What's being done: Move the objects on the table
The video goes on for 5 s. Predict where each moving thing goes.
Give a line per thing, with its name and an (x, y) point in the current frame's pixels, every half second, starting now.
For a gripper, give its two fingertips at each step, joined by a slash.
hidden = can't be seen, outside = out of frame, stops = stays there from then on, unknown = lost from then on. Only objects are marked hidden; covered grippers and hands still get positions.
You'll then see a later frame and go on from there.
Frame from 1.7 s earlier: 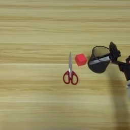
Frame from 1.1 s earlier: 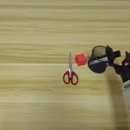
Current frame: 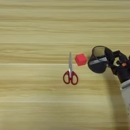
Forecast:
black marker: (105, 56) (105, 55) (104, 55) (104, 53) (106, 50) (108, 46) (111, 42) (118, 39) (129, 37) (127, 45) (125, 53)
white marker with black cap: (105, 59) (105, 59) (104, 59) (104, 59) (103, 57) (103, 55) (103, 58) stops
black two-finger gripper: (106, 48)/(119, 52) (107, 48)/(117, 51) (108, 48)/(114, 50) (110, 46)/(114, 47) (111, 43)/(116, 44) (114, 39)/(119, 40) (118, 35)/(122, 36) (123, 32)/(128, 33) outside outside outside

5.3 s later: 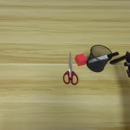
black marker: (123, 58) (119, 60) (116, 62) (112, 64) stops
black two-finger gripper: (127, 52)/(129, 53) (121, 62)/(125, 61) (117, 65)/(121, 65) (112, 69)/(115, 69) (111, 70)/(115, 70) (109, 70)/(117, 71) (107, 68)/(122, 72) (107, 64)/(126, 69) (102, 63)/(122, 67) (100, 61)/(120, 64) (100, 58)/(120, 61)

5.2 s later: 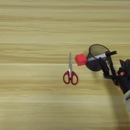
white marker with black cap: (102, 56) (102, 56) (102, 56) (102, 56) (102, 56) (102, 56) (102, 56) (101, 55) (101, 54) (102, 51) (105, 49)
black two-finger gripper: (100, 57)/(120, 60) (101, 54)/(121, 57) (103, 51)/(122, 54) (102, 48)/(121, 52) (101, 48)/(119, 51) (100, 48)/(117, 51) (102, 49)/(114, 52) (105, 50)/(110, 51) (105, 49)/(110, 50) (106, 46)/(110, 47) (109, 44)/(113, 44)

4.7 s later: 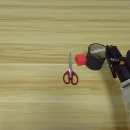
white marker with black cap: (103, 50) (106, 48) (113, 44) (119, 43) (124, 49) (128, 55) (128, 58) (127, 61) (125, 63) (122, 65) (121, 66)
black two-finger gripper: (107, 45)/(111, 45) (110, 43)/(115, 43) (119, 39)/(123, 39) (125, 36)/(129, 36) outside outside outside (127, 62)/(129, 62) (126, 63)/(129, 63) (122, 69)/(126, 69) (121, 67)/(126, 67)

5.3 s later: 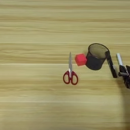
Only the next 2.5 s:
black two-finger gripper: (120, 65)/(126, 65) (112, 64)/(125, 64) (99, 66)/(119, 67) (95, 69)/(117, 69) (91, 68)/(112, 67) (91, 68)/(112, 67)

